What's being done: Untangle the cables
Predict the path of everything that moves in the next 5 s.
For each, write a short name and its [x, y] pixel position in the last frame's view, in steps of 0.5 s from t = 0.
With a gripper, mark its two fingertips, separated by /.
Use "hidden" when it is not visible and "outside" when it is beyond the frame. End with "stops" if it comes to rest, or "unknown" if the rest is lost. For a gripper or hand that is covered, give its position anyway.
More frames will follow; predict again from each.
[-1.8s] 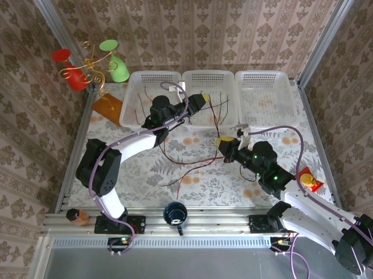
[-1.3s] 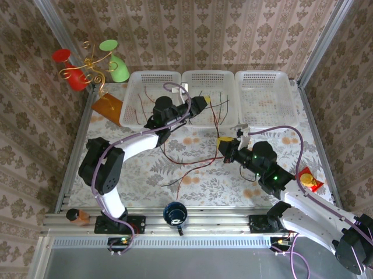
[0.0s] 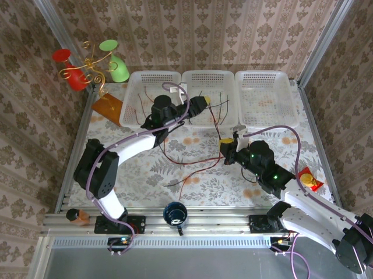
red cable: [218, 156] [218, 156] [218, 156] [211, 151] [205, 154] [200, 156] [197, 155] [196, 155] [197, 152] [200, 149] [203, 145]
black cable: [217, 160] [217, 160] [217, 160] [204, 159] [202, 156] [201, 153] [198, 152] stops
robot's left gripper: [205, 102]/[210, 100] [207, 108]/[210, 107] [208, 106]/[208, 106] [203, 106]/[203, 106] [202, 112]/[202, 112] [199, 120]/[199, 120] [197, 118]/[197, 118] [197, 117]/[197, 117] [196, 116]/[196, 116] [195, 116]/[195, 116] [188, 108]/[188, 108]
robot's right gripper: [220, 141]/[220, 141] [219, 142]/[219, 142] [219, 142]/[220, 142] [226, 125]/[238, 124] [226, 126]/[236, 124] [210, 149]/[220, 137] [193, 159]/[197, 145] [174, 149]/[177, 138] [165, 140]/[168, 130] [167, 131]/[169, 127] [174, 136]/[175, 136]

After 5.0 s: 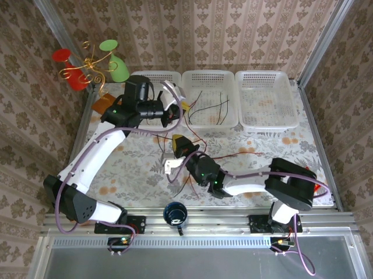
red cable: [203, 145] [196, 131] [189, 117] [175, 113] [162, 124] [153, 139] [154, 92] [156, 62] [154, 85] [154, 107] [153, 109]
black cable: [195, 152] [219, 142] [242, 131] [249, 128] [256, 139] [272, 157] [272, 158] [270, 157] [269, 156] stops
robot's left gripper: [188, 109]/[188, 109] [178, 97]/[178, 97] [163, 94]/[163, 94] [133, 99]/[133, 99] [117, 107]/[117, 107] [130, 103]/[130, 103] [133, 45]/[133, 45] [134, 5]/[134, 5] [135, 29]/[135, 29] [152, 83]/[152, 83] [156, 107]/[157, 108]
robot's right gripper: [174, 136]/[174, 136] [202, 123]/[203, 123] [257, 109]/[258, 109] [282, 114]/[283, 114] [308, 126]/[308, 126] [300, 126]/[301, 126] [296, 125]/[296, 125] [293, 122]/[293, 123] [291, 122]/[291, 123] stops

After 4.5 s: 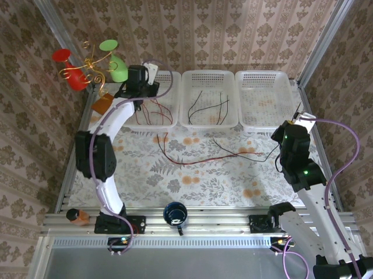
black cable: [269, 155] [268, 153] [270, 144] [262, 109] [249, 69] [227, 64] [219, 86] [217, 112] stops
robot's left gripper: [152, 83]/[152, 83] [156, 107]/[157, 108] [145, 92]/[159, 94] [157, 101]/[172, 106] [167, 121]/[182, 128] [163, 125]/[178, 133] [160, 127]/[176, 136] [160, 131]/[176, 140] [159, 134]/[175, 142] stops
robot's right gripper: [289, 122]/[290, 122] [288, 121]/[289, 121] [288, 112]/[289, 113] [284, 74]/[285, 74] [263, 26]/[263, 26] [231, 16]/[231, 16] [215, 52]/[215, 52] [206, 108]/[206, 108] [194, 108]/[195, 108] [193, 117]/[204, 115] [201, 94]/[221, 91]

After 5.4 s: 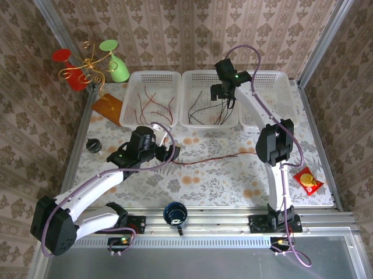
robot's left gripper: [162, 138]/[178, 147] [162, 138]/[179, 147] [162, 138]/[179, 147] [162, 138]/[179, 147] [163, 140]/[180, 149] [169, 141]/[185, 152] [176, 143]/[190, 156] [179, 144]/[192, 158] [179, 145]/[193, 159] [183, 148]/[195, 163] [185, 142]/[197, 159]
robot's right gripper: [217, 95]/[238, 94] [216, 101]/[236, 100] [214, 104]/[233, 104] [212, 107]/[232, 106] [218, 105]/[238, 106] [245, 132]/[265, 140] [248, 149]/[259, 160] [243, 149]/[250, 159] [245, 151]/[249, 157] [246, 152]/[248, 157] [248, 157]/[248, 157]

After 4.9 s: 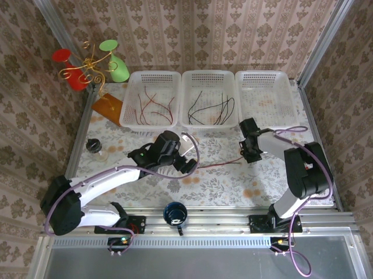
red cable: [204, 166] [207, 165] [207, 162] [207, 160] [206, 160] [206, 156] [206, 151] [206, 151] [206, 132] [167, 122] [132, 123]
black cable: [194, 167] [197, 167] [201, 165] [202, 164] [202, 163] [201, 161] [198, 158] [199, 159] [223, 143] [257, 137] [269, 148]
robot's left gripper: [184, 144]/[196, 160] [194, 137]/[206, 153] [211, 133]/[220, 146] [226, 135]/[233, 143] [231, 138]/[231, 138] [225, 125]/[226, 126] [224, 122]/[224, 122] [222, 122]/[222, 123] [199, 111]/[199, 111] [150, 108]/[150, 109] [129, 117]/[129, 117]
robot's right gripper: [247, 155]/[247, 155] [251, 147]/[251, 147] [245, 131]/[245, 131] [238, 125]/[238, 125] [238, 125]/[238, 125] [236, 119]/[244, 133] [229, 125]/[236, 138] [224, 132]/[224, 132] [246, 124]/[246, 124] [275, 128]/[276, 128] [289, 133]/[289, 133]

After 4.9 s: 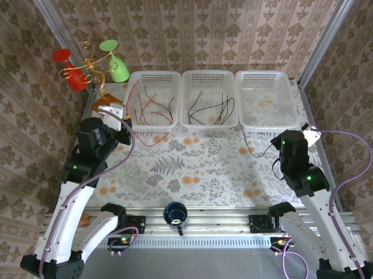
red cable: [131, 128] [133, 102] [135, 77] [139, 66] [146, 74] [152, 99] [150, 110] stops
black cable: [269, 148] [269, 147] [269, 147] [269, 145] [268, 145] [267, 144] [266, 141] [262, 120] [259, 99] [239, 78] [211, 80]
robot's left gripper: [129, 117]/[129, 117] [135, 108]/[135, 108] [129, 65]/[129, 65] [127, 31]/[128, 31] [148, 63]/[148, 63] [157, 95]/[158, 95] [156, 117]/[157, 117] [146, 100]/[159, 103] [149, 101]/[164, 105] [167, 128]/[182, 133] [169, 128]/[185, 133]
robot's right gripper: [288, 133]/[288, 133] [290, 131]/[290, 132] [290, 131]/[290, 132] [288, 130]/[288, 130] [286, 130]/[286, 130] [285, 129]/[286, 130] [285, 131]/[285, 131] [291, 127]/[292, 127] [290, 102]/[290, 102] [252, 52]/[252, 53] [212, 58]/[212, 58]

